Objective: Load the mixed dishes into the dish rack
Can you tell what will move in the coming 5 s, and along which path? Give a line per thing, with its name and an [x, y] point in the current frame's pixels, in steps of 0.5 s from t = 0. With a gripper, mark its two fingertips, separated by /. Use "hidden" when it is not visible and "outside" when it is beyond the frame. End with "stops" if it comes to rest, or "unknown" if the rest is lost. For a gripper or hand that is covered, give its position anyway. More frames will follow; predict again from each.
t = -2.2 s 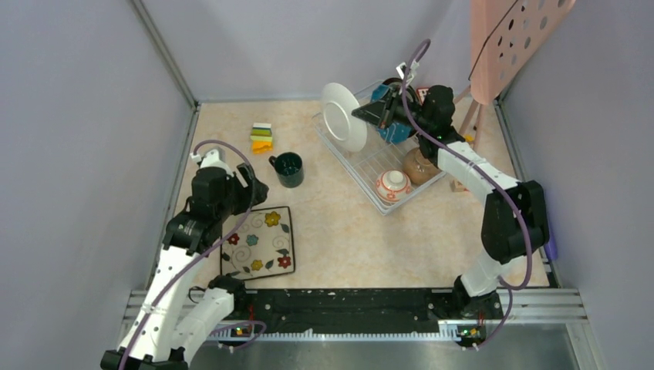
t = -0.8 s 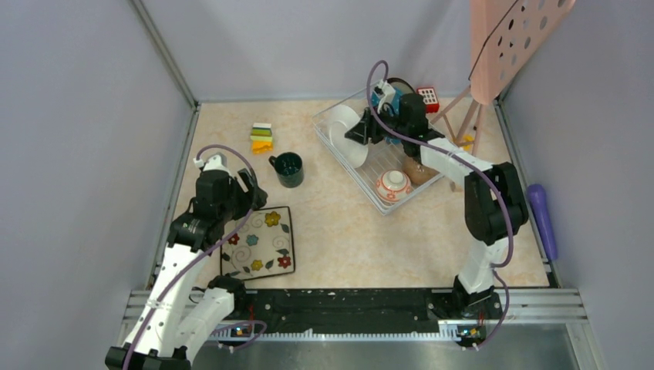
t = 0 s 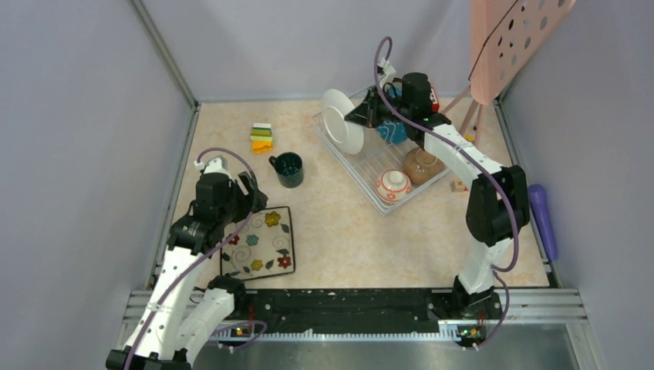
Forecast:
white round plate: [342, 122] [344, 118] [346, 107] [349, 128] [347, 137] stops
robot's left gripper: [244, 207]/[265, 197] [244, 207]/[265, 197] [245, 206]/[266, 197] [245, 207]/[266, 197] [244, 207]/[265, 197] [242, 209]/[263, 199] [250, 220]/[268, 209] [229, 205]/[248, 192] [226, 203]/[245, 191] [228, 204]/[247, 192] [242, 205]/[262, 195]
robot's right gripper: [346, 117]/[347, 117] [347, 108]/[347, 108] [350, 104]/[351, 104] [350, 125]/[351, 125] [338, 138]/[357, 127] [342, 131]/[367, 119] [316, 199]/[341, 189] [289, 226]/[308, 226] [284, 232]/[299, 235] [280, 238]/[286, 239] [296, 233]/[297, 233]

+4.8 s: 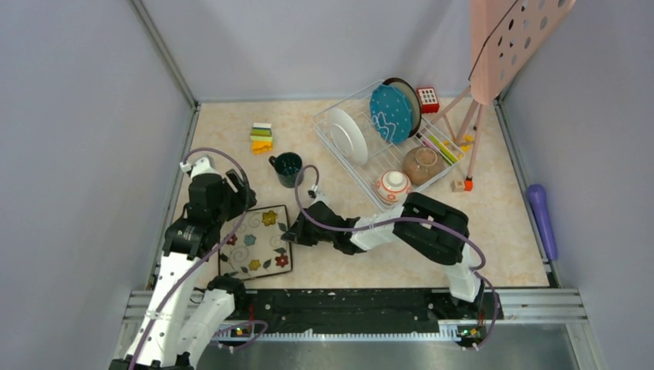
dark green mug: [288, 170] [288, 170] [288, 170] [289, 171] [289, 172] [289, 174] [300, 163] [309, 154] [311, 156] stops
square floral plate: [254, 243] [291, 238] [297, 240] stops
robot's left gripper: [233, 203]/[252, 192] [261, 210]/[279, 203] [264, 197]/[281, 186] [270, 169]/[281, 156] [271, 182]/[280, 172] [278, 181]/[279, 181] [292, 169]/[292, 168] [304, 158]/[305, 157] [307, 159]/[307, 159] stops
robot's right gripper: [285, 236]/[286, 236] [320, 228]/[321, 228] [322, 232]/[342, 230] [329, 219]/[350, 216] [333, 213]/[354, 211] [333, 207]/[354, 203] [332, 183]/[352, 181] [331, 158]/[339, 168] [327, 152]/[327, 163] [319, 150]/[320, 161] [318, 152]/[319, 163]

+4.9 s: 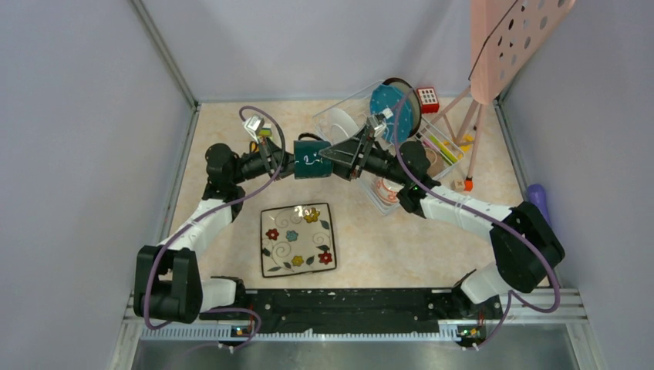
dark green mug: [313, 157] [323, 149] [342, 142] [371, 139] [394, 140] [395, 143] [392, 150] stops
robot's left gripper: [310, 161]/[310, 161] [310, 156]/[310, 154] [311, 138]/[313, 132] [304, 140]/[308, 135] [298, 147]/[303, 143] [298, 159]/[303, 156] [296, 159]/[301, 156] [295, 162]/[300, 159] [288, 171]/[295, 166] [259, 212]/[278, 198] [257, 235]/[272, 220]
robot's right gripper: [318, 152]/[319, 163] [320, 155]/[322, 163] [356, 125]/[357, 138] [387, 121]/[406, 121] [393, 142]/[411, 128] [393, 144]/[407, 126] [388, 154]/[401, 136] [385, 152]/[403, 136] [385, 138]/[409, 121] [350, 164]/[378, 157] [322, 231]/[346, 226]

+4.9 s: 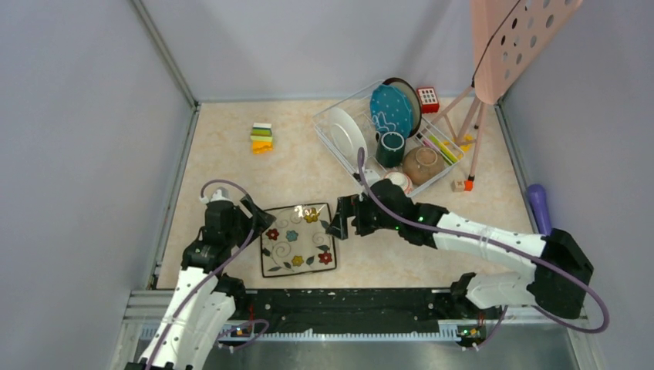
square floral plate: [297, 240] [297, 240] [310, 235] [319, 232] [322, 230] [320, 227] [312, 226] stops
robot's left gripper: [257, 232]/[273, 218] [258, 249]/[273, 234] [274, 240]/[286, 228] [287, 241]/[298, 231] [290, 236]/[295, 232] [292, 231]/[292, 231] [284, 232]/[284, 232] stops
robot's right gripper: [328, 229]/[352, 222] [318, 234]/[341, 234] [318, 233]/[341, 235] [331, 229]/[353, 231] [335, 229]/[355, 229] [338, 234]/[364, 230] [336, 228]/[360, 210] [329, 245]/[347, 217] [324, 235]/[343, 208] [318, 272]/[324, 240] [308, 261]/[313, 239]

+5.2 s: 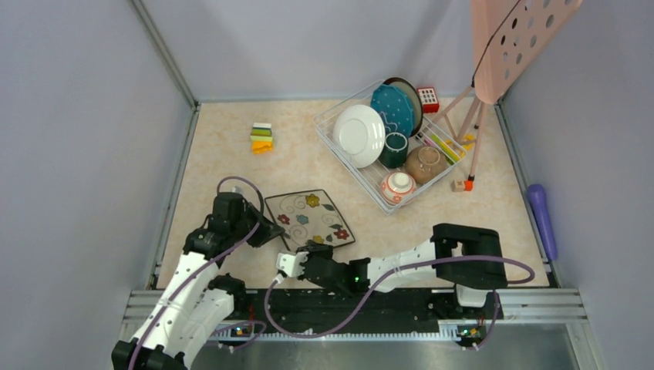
square floral plate: [309, 222] [310, 219] [317, 206] [335, 196] [344, 180] [351, 159] [360, 125] [405, 103] [401, 114] [387, 104] [386, 114]
robot's left gripper: [282, 230]/[282, 230] [281, 224]/[285, 220] [267, 217]/[284, 199] [248, 194]/[269, 176] [254, 192]/[275, 176] [265, 190]/[284, 176] [278, 186]/[295, 172] [288, 181]/[305, 167] stops
robot's right gripper: [307, 246]/[308, 242] [309, 237]/[310, 236] [327, 224]/[327, 223] [341, 209]/[342, 208] [347, 195]/[348, 194] [352, 144]/[353, 144] [360, 105]/[361, 104] [406, 84]/[407, 84] [403, 90]/[404, 90] [392, 79]/[393, 80] [385, 92]/[385, 92]

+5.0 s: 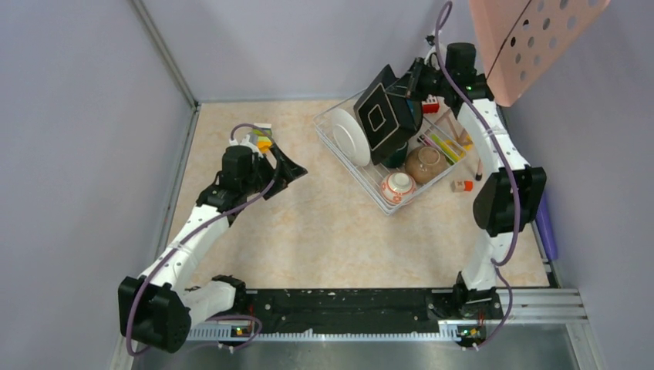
square floral plate: [386, 114] [374, 111] [365, 121] [363, 123] [366, 124] [370, 125] stops
robot's left gripper: [287, 184]/[305, 170] [288, 183]/[306, 170] [289, 184]/[307, 171] [289, 184]/[307, 171] [289, 184]/[307, 171] [288, 183]/[306, 170] [288, 184]/[306, 171] [285, 183]/[304, 170] [267, 182]/[290, 175] [238, 191]/[265, 185] [218, 194]/[246, 186]
robot's right gripper: [385, 91]/[386, 91] [371, 89]/[372, 89] [354, 102]/[355, 102] [347, 102]/[348, 102] [335, 92]/[354, 89] [342, 90]/[365, 86] [340, 91]/[356, 89] [336, 96]/[357, 91] [361, 154]/[385, 141] [429, 166]/[461, 168] [444, 187]/[474, 194]

